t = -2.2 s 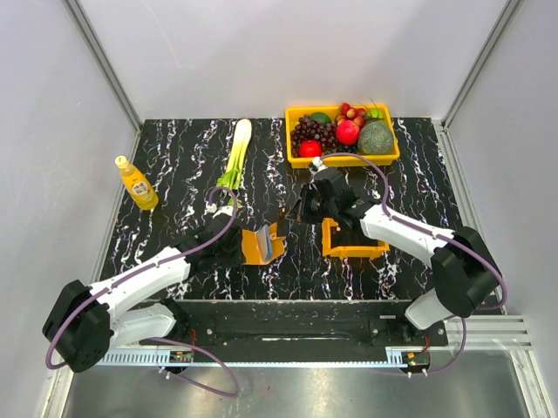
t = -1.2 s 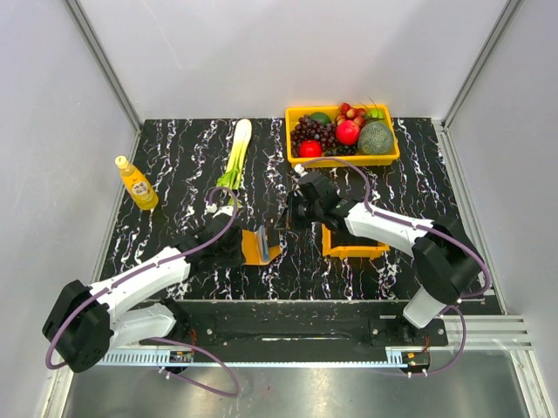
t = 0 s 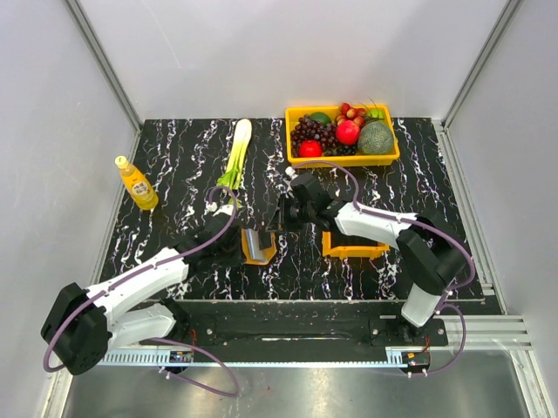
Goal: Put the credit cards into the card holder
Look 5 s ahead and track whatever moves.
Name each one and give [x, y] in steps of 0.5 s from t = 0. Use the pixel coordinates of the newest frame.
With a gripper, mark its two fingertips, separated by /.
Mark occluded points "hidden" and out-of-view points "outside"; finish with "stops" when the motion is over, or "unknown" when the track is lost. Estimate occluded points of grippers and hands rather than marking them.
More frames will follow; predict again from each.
orange card holder: [259, 246] [261, 243] [260, 244] [261, 248] [262, 252] stops
black credit card: [265, 237] [269, 231] [272, 234] [278, 235] [284, 235] [286, 238] [288, 244] [289, 242] [291, 230] [290, 237] [288, 245]
robot's left gripper: [244, 257]/[244, 257] [247, 251]/[247, 251] [246, 253]/[246, 253] [239, 264]/[239, 264] stops
robot's right gripper: [268, 229]/[268, 229] [273, 225]/[273, 225] [273, 224]/[273, 224] [282, 231]/[282, 231] [289, 229]/[289, 229] [290, 231]/[290, 231] [293, 238]/[293, 238] [293, 236]/[293, 236] [296, 221]/[296, 221] [292, 233]/[292, 233] [292, 239]/[292, 239]

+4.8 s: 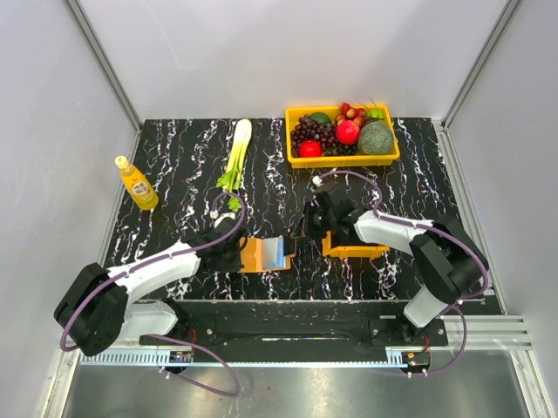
black credit card: [289, 243] [288, 247] [283, 249] [275, 249] [273, 250] stops
robot's left gripper: [238, 267]/[238, 267] [238, 267]/[238, 267] [242, 265]/[242, 265] [244, 265]/[244, 265] [233, 262]/[247, 259] [237, 254]/[257, 248] [245, 262]/[246, 261] [247, 260]/[248, 259] stops
robot's right gripper: [293, 236]/[293, 236] [293, 243]/[293, 243] [281, 235]/[281, 235] [278, 243]/[278, 243] [274, 241]/[274, 241] [275, 242]/[275, 242] [274, 242]/[274, 242] [280, 244]/[280, 244] [279, 243]/[279, 243] [277, 244]/[277, 244] [274, 245]/[274, 245]

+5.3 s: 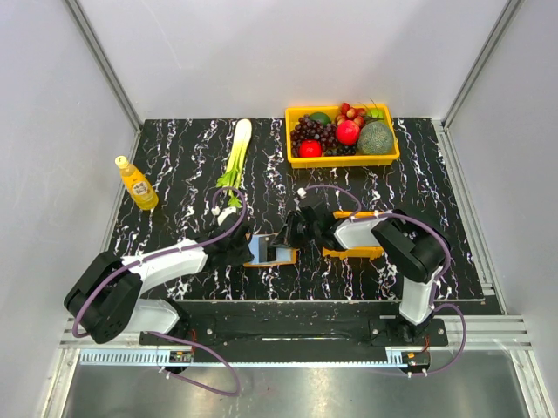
robot's left gripper: [248, 259]/[251, 258] [248, 259]/[253, 257] [249, 258]/[253, 257] [249, 258]/[253, 257] [248, 258]/[258, 255] [249, 258]/[258, 255] [249, 259]/[258, 256] [249, 259]/[257, 256] [249, 258]/[257, 255] [241, 261]/[253, 258] [245, 250]/[256, 248]
robot's right gripper: [272, 245]/[272, 245] [268, 245]/[270, 246] [274, 248]/[277, 249] [274, 251]/[274, 251] [272, 250]/[272, 250] [270, 253]/[270, 253] [268, 253]/[269, 253] [272, 249]/[276, 249] [283, 251]/[283, 251] stops

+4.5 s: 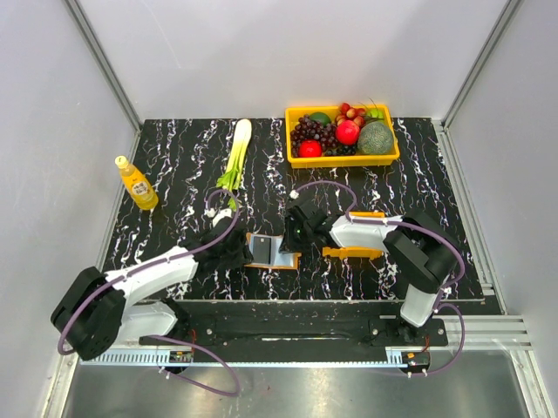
black credit card: [262, 250] [262, 250] [262, 250] [262, 250] [262, 250] [263, 249] [269, 245] [276, 245] [281, 247] stops
robot's left gripper: [240, 261]/[252, 258] [246, 250]/[256, 248] [252, 251]/[261, 249] [252, 253]/[261, 251] [251, 255]/[259, 253] [260, 250]/[264, 250] [274, 249]/[279, 249] [278, 246]/[282, 246] [280, 249]/[284, 248] [277, 250]/[282, 249] [275, 251]/[280, 250]
robot's right gripper: [281, 251]/[282, 251] [281, 251]/[282, 251] [281, 251]/[282, 251] [281, 251]/[282, 251] [281, 251]/[282, 251] [281, 251]/[282, 251] [281, 251]/[282, 251] [286, 247]/[287, 247] [291, 239]/[292, 239] [289, 246]/[290, 246] [327, 210]/[334, 212]

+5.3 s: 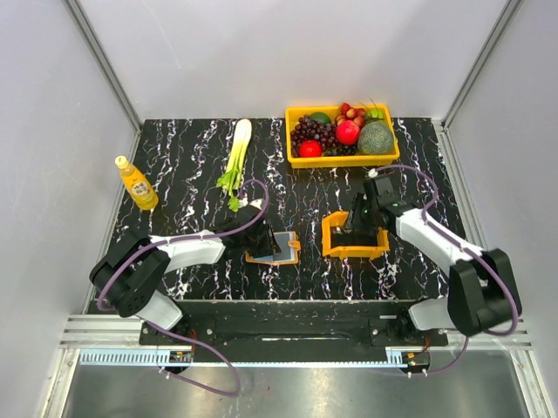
small orange bin: [355, 235] [350, 233] [347, 232] [344, 231] [342, 231] [341, 231] [341, 231] [340, 231] [340, 231] [338, 231] [330, 229]
black credit card: [341, 237] [336, 235] [333, 233] [329, 232] [325, 232] [324, 231] [324, 231] [322, 231] [320, 231] [317, 230] [312, 228]
robot's right gripper: [344, 228]/[354, 230] [336, 232]/[345, 234] [332, 229]/[337, 230] [328, 225]/[332, 226] [328, 226]/[330, 227] [323, 225]/[325, 225] [321, 227]/[323, 228] [318, 230]/[323, 231] [316, 229]/[320, 230] [314, 228]/[315, 228] [314, 225]/[314, 225]

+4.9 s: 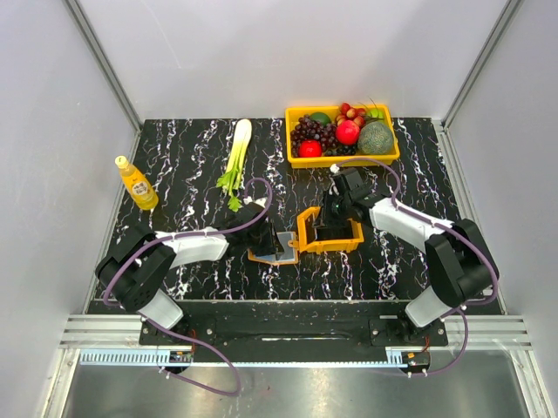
black credit card: [312, 228] [311, 228] [306, 231] [302, 233] stops
robot's right gripper: [314, 226]/[314, 226] [316, 224]/[316, 224] [308, 230]/[308, 230] [301, 230]/[301, 230] [300, 232]/[300, 232] [299, 232]/[299, 232] [297, 233]/[297, 233] [297, 232]/[297, 232] [303, 229]/[303, 229] [305, 231]/[305, 231] [306, 233]/[306, 233]

